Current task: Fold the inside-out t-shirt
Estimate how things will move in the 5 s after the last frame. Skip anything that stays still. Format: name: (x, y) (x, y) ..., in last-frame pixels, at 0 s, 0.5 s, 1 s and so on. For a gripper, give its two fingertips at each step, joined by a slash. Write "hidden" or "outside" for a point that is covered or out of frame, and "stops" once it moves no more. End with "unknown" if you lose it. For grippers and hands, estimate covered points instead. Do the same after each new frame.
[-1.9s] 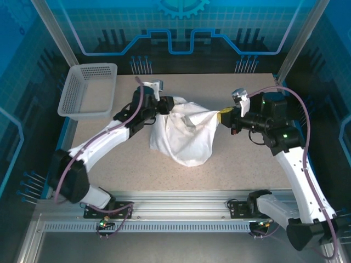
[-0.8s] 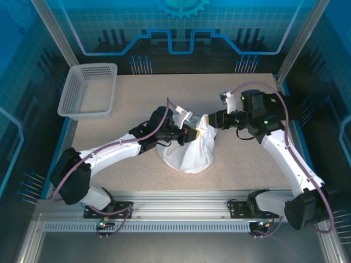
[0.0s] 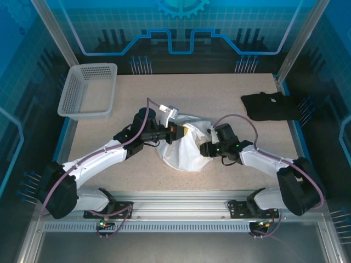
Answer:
white t-shirt: (187, 144) (182, 131) (191, 139) (195, 144) stops
robot's left gripper: (187, 130)/(187, 130) (175, 117)/(175, 117) (160, 92)/(160, 92) (169, 116)/(169, 116) (170, 120)/(171, 120) (153, 121)/(159, 121) (166, 133)/(175, 139) (184, 140)/(184, 140) (187, 136)/(187, 136) (180, 130)/(180, 130) (171, 124)/(171, 124)
robot's right gripper: (202, 149)/(209, 148) (216, 119)/(216, 119) (229, 101)/(230, 101) (203, 157)/(207, 151) (187, 142)/(193, 136) (188, 135)/(188, 135) (188, 132)/(188, 132) (192, 133)/(194, 133) (198, 145)/(211, 139) (201, 140)/(201, 140) (189, 140)/(189, 140)

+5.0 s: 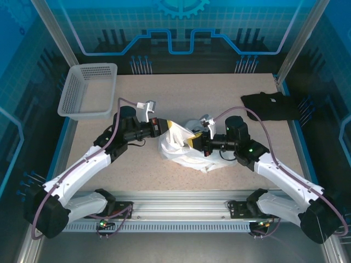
robot's left gripper: (171, 124)/(171, 124) (158, 131)/(166, 131) (164, 148)/(172, 149) (174, 147)/(176, 147) (171, 137)/(171, 137) (164, 135)/(164, 135) (151, 137)/(158, 138) (172, 147)/(177, 149) (174, 147)/(179, 150) (176, 147)/(177, 147) (189, 140)/(189, 140)
robot's right gripper: (188, 140)/(189, 140) (182, 138)/(182, 138) (182, 136)/(182, 136) (184, 135)/(184, 135) (194, 139)/(194, 139) (191, 142)/(191, 142) (181, 145)/(181, 145) (180, 141)/(180, 141) (180, 141)/(180, 141) (181, 140)/(182, 140) (202, 131)/(210, 127)

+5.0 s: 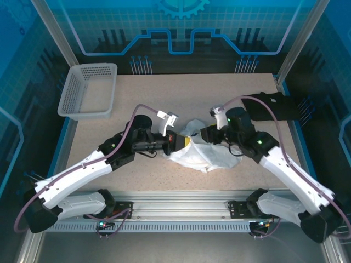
white t-shirt: (202, 148) (201, 148) (196, 147) (199, 147) (201, 148) (203, 148) (206, 156) (203, 159) (198, 147) (182, 106) (180, 114)
robot's left gripper: (189, 140)/(189, 140) (188, 139)/(188, 139) (160, 120)/(163, 120) (152, 136)/(162, 137) (172, 139)/(181, 145) (186, 138)/(186, 138) (210, 168)/(214, 173) (165, 132)/(176, 132) (172, 132)/(172, 132) (146, 132)/(156, 131) (146, 137)/(159, 134)
robot's right gripper: (202, 130)/(209, 127) (190, 149)/(196, 142) (181, 139)/(181, 139) (184, 137)/(184, 136) (190, 142)/(190, 142) (198, 140)/(198, 139) (222, 142)/(230, 139) (198, 140)/(210, 138) (192, 111)/(193, 111) (211, 130)/(220, 126) (186, 133)/(196, 129)

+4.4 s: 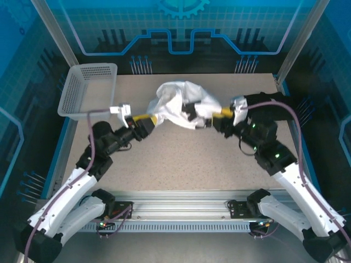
white t-shirt: (183, 105) (180, 113) (178, 121) (177, 126) (183, 135) (182, 143) stops
robot's left gripper: (149, 116)/(156, 117) (143, 138)/(157, 135) (159, 129)/(170, 127) (162, 122)/(162, 122) (146, 105)/(146, 105) (148, 129)/(149, 129) (148, 131)/(148, 131) (145, 131)/(145, 131) (145, 131)/(145, 131) (145, 131)/(145, 131) (143, 125)/(143, 125)
robot's right gripper: (213, 114)/(220, 110) (191, 138)/(201, 133) (184, 121)/(195, 118) (181, 111)/(181, 111) (215, 109)/(215, 109) (206, 145)/(215, 142) (184, 142)/(191, 137) (199, 112)/(199, 112) (183, 137)/(192, 130) (186, 132)/(186, 132) (205, 112)/(205, 112)

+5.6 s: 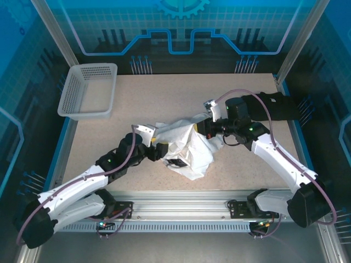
robot's left gripper: (155, 138)/(167, 144) (184, 135)/(184, 135) (180, 128)/(181, 128) (178, 130)/(179, 130) (160, 121)/(164, 122) (169, 139)/(174, 143) (180, 139)/(184, 141) (187, 137)/(189, 139) (186, 137)/(186, 137) (186, 136)/(188, 138) (188, 133)/(192, 136)
robot's right gripper: (195, 126)/(195, 126) (200, 125)/(201, 125) (208, 120)/(215, 117) (190, 147)/(194, 144) (193, 140)/(194, 139) (193, 138)/(193, 137) (194, 136)/(195, 136) (196, 135)/(196, 135) (199, 134)/(199, 134) (197, 130)/(198, 130) (198, 131)/(198, 131)

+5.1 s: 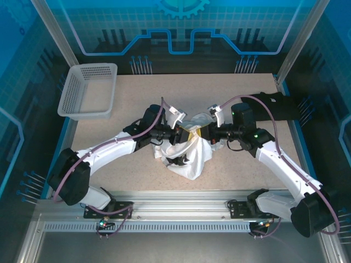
white t-shirt: (188, 146) (188, 146) (184, 144) (182, 142) (180, 141) (182, 142) (183, 142) stops
robot's left gripper: (189, 134)/(191, 135) (191, 133)/(191, 133) (190, 125)/(190, 125) (186, 121)/(186, 121) (176, 117)/(176, 117) (167, 129)/(174, 130) (181, 134)/(181, 134) (181, 134)/(181, 134) (181, 132)/(181, 132) (178, 129)/(178, 130) (176, 128)/(176, 128)
robot's right gripper: (198, 131)/(198, 131) (201, 126)/(202, 126) (194, 143)/(202, 136) (191, 132)/(191, 132) (194, 136)/(194, 136) (191, 138)/(191, 138) (193, 137)/(193, 137) (197, 137)/(200, 135) (200, 144)/(205, 137) (194, 139)/(195, 138) (197, 138)/(198, 137)

